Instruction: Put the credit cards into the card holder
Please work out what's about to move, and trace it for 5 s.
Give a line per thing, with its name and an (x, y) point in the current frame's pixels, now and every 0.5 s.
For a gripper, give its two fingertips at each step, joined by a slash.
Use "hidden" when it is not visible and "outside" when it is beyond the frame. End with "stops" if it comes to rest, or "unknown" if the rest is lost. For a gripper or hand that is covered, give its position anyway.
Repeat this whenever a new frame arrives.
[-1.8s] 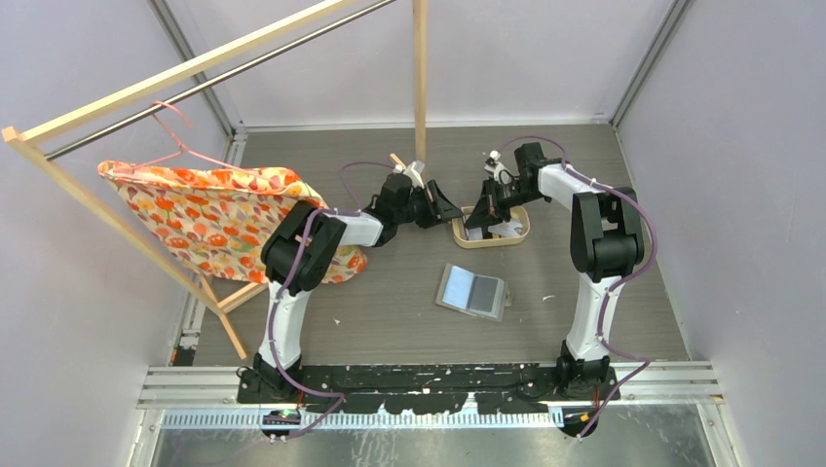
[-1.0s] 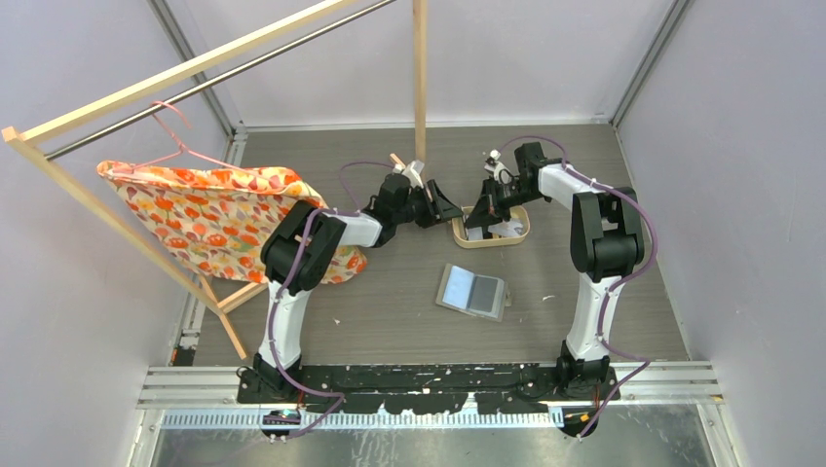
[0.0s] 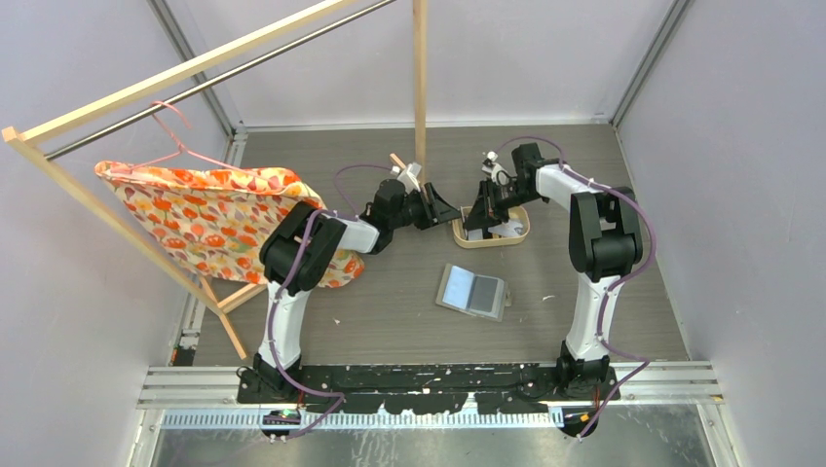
white card with black stripe: (476, 227) (478, 227) (478, 227) (478, 227) (478, 227) (477, 227) (476, 227) (477, 226) (479, 224) (481, 217) (487, 210)
robot's left gripper: (453, 218)/(461, 214) (454, 215)/(462, 212) (459, 214)/(467, 212) (463, 215)/(470, 212) (467, 214)/(473, 212) (469, 214)/(476, 213) (462, 210)/(471, 210) (460, 217)/(469, 217) (461, 219)/(470, 219) (464, 216)/(475, 216) (467, 218)/(479, 218)
robot's right gripper: (463, 228)/(465, 229) (460, 227)/(463, 228) (464, 227)/(465, 227) (478, 227)/(483, 229) (481, 225)/(487, 226) (480, 226)/(486, 228) (479, 226)/(480, 227) (472, 221)/(473, 221) (477, 222)/(477, 222) (488, 211)/(488, 211) (496, 205)/(496, 205)

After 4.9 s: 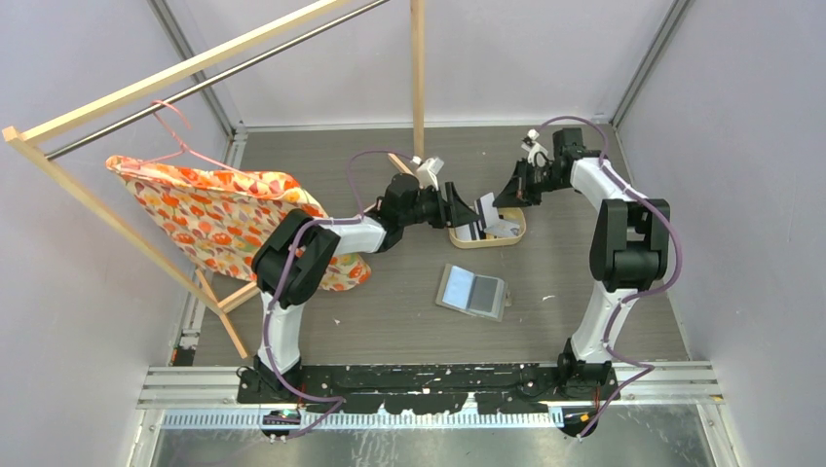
white card with black stripe: (487, 210) (487, 210) (484, 209) (482, 207) (479, 206) (477, 208) (479, 221) (475, 252) (459, 293) (467, 288) (464, 286)
robot's left gripper: (467, 217)/(479, 217) (468, 220)/(478, 216) (467, 216)/(473, 211) (467, 216)/(473, 210) (470, 213)/(475, 206) (471, 209)/(471, 208) (469, 207)/(470, 207) (475, 263)/(475, 263) (457, 290)/(457, 290) (459, 284)/(459, 284) (458, 282)/(458, 282)
robot's right gripper: (495, 205)/(495, 205) (495, 204)/(495, 204) (493, 203)/(493, 203) (492, 202)/(492, 202) (487, 201)/(487, 201) (485, 204)/(485, 204) (495, 207)/(505, 209) (509, 258)/(515, 252) (492, 299)/(493, 297) (495, 295)/(496, 292) (498, 295)/(499, 292)

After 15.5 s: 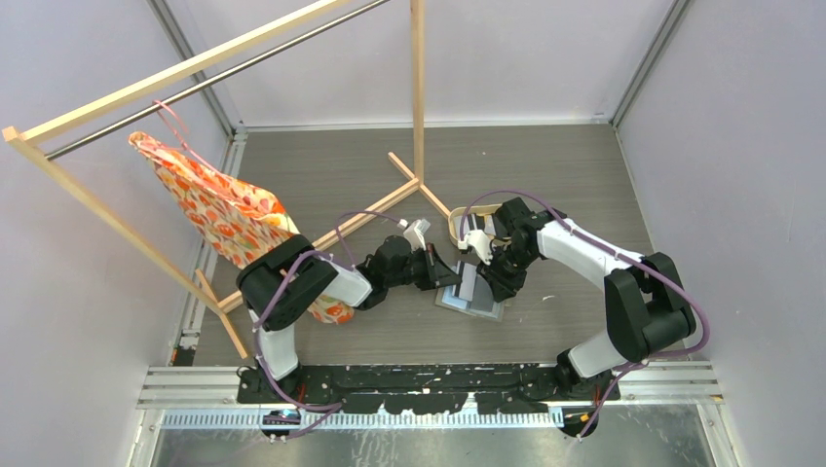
white card with black stripe: (466, 281) (467, 284) (469, 287) (469, 288) (469, 289) (469, 290) (469, 291) (471, 293) (475, 295) stops
robot's left gripper: (460, 279)/(461, 279) (462, 281)/(462, 281) (462, 285)/(462, 285) (462, 287)/(462, 287) (461, 288)/(461, 288) (461, 289)/(461, 289) (462, 291)/(462, 291) (467, 293)/(467, 293) (468, 294)/(468, 294) (472, 295)/(472, 295) (475, 297)/(476, 296)

